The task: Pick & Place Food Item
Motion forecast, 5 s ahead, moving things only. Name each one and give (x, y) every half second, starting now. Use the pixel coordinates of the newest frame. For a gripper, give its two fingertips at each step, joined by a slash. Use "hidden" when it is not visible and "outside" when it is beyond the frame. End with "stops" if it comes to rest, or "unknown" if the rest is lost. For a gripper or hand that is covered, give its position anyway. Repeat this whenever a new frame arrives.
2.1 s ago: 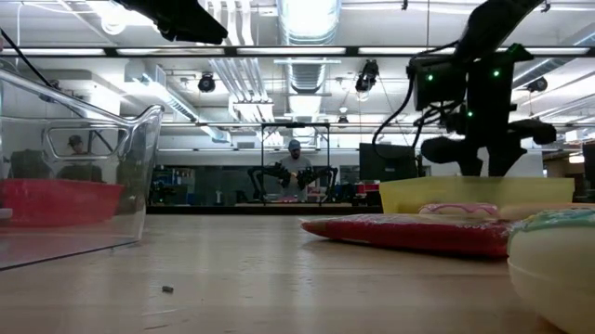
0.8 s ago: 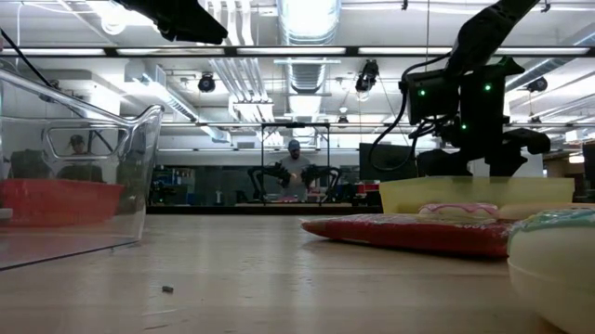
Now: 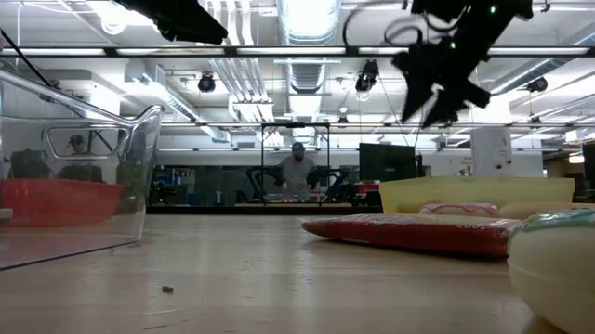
robot's right gripper: (402, 122)/(420, 128) (371, 107)/(380, 127) (379, 142)/(390, 161) (373, 120)/(382, 145) (384, 114)/(403, 144) (464, 94)/(482, 133) (524, 163)/(543, 204) (463, 130)/(483, 167) (403, 136)/(420, 165) (477, 164)/(494, 195) (516, 230)/(542, 256)

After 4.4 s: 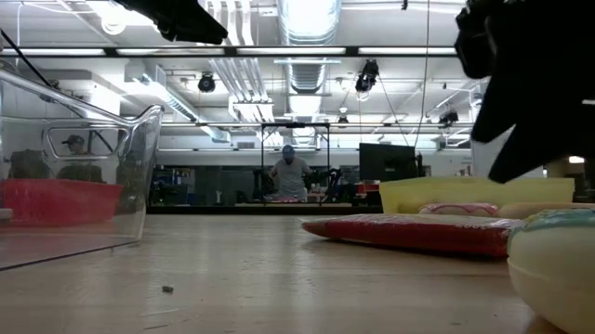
robot's left gripper: (223, 42)/(228, 36) (223, 42)/(228, 36) (223, 42)/(228, 36) (223, 42)/(228, 36) (223, 42)/(228, 36) (236, 65)/(243, 51) (247, 90)/(258, 69) (278, 122)/(285, 87) (304, 166)/(314, 130) (298, 213)/(316, 182) (317, 199)/(333, 159)
robot's right gripper: (477, 145)/(494, 181) (501, 217)/(524, 243) (535, 240)/(561, 264) (535, 244)/(559, 265) (535, 244)/(558, 266) (533, 244)/(558, 266) (527, 243)/(552, 264) (524, 242)/(549, 263) (523, 241)/(547, 263) (519, 240)/(543, 261) (513, 238)/(537, 259)

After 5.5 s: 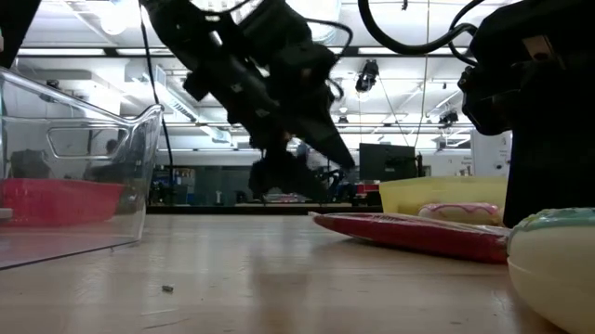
red food packet: (426, 235) (428, 236) (427, 235) (427, 235) (427, 234) (427, 229) (427, 224) (428, 218) stops
robot's left gripper: (333, 203)/(353, 169) (351, 222)/(372, 185) (334, 215)/(354, 187) (325, 226)/(346, 198) (345, 232)/(365, 193) (351, 226)/(369, 184) (359, 213)/(368, 193) (362, 205)/(364, 201) stops
robot's right gripper: (514, 238)/(538, 259) (514, 238)/(537, 259) (514, 238)/(537, 259) (513, 237)/(536, 258) (513, 237)/(536, 258) (514, 237)/(537, 258) (514, 237)/(536, 258) (513, 237)/(536, 258) (513, 234)/(535, 256) (568, 137)/(564, 181) outside

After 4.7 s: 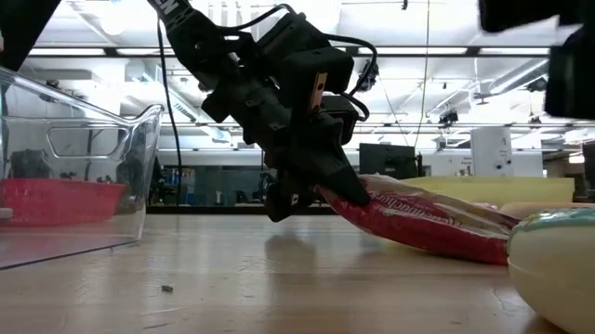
red food packet: (428, 218) (426, 216) (426, 212) (428, 186) (392, 122) (295, 47) (237, 2) hidden (51, 23) (23, 95) (19, 116)
robot's left gripper: (362, 208)/(364, 203) (360, 204)/(362, 199) (359, 196)/(361, 191) (364, 176)/(366, 172) (353, 101)/(354, 97) (246, 27)/(244, 22) outside outside (23, 15)/(16, 7) outside outside
robot's right gripper: outside/(587, 112) outside outside outside outside outside outside outside outside stops

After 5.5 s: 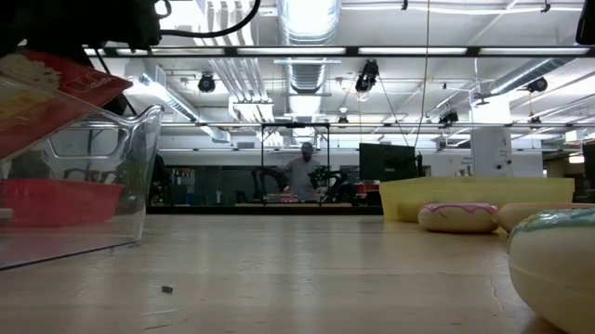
red food packet: (23, 109) (25, 112) (28, 114) (30, 116) (28, 121) (28, 129) (28, 136) (28, 136) (32, 124) (32, 150) (30, 186)
robot's left gripper: outside outside outside (11, 85)/outside (21, 93)/outside (34, 106)/outside (37, 108)/outside (36, 108)/outside (50, 101)/outside (103, 10)/outside (179, 11)/outside

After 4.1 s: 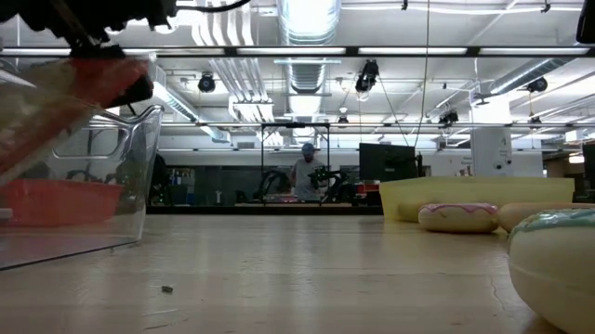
red food packet: (33, 121) (32, 157) (30, 193) (28, 229) stops
robot's left gripper: (59, 87)/outside (107, 1)/outside (199, 23)/outside outside outside outside (251, 3)/outside (245, 42)/(226, 18) (244, 56)/(224, 33) stops
robot's right gripper: outside outside outside outside (586, 123)/(578, 137) (547, 98)/(542, 113) (528, 105)/(524, 115) (492, 119)/(495, 125) (456, 149)/(460, 152) (443, 166)/(449, 170) (451, 208)/(457, 208)

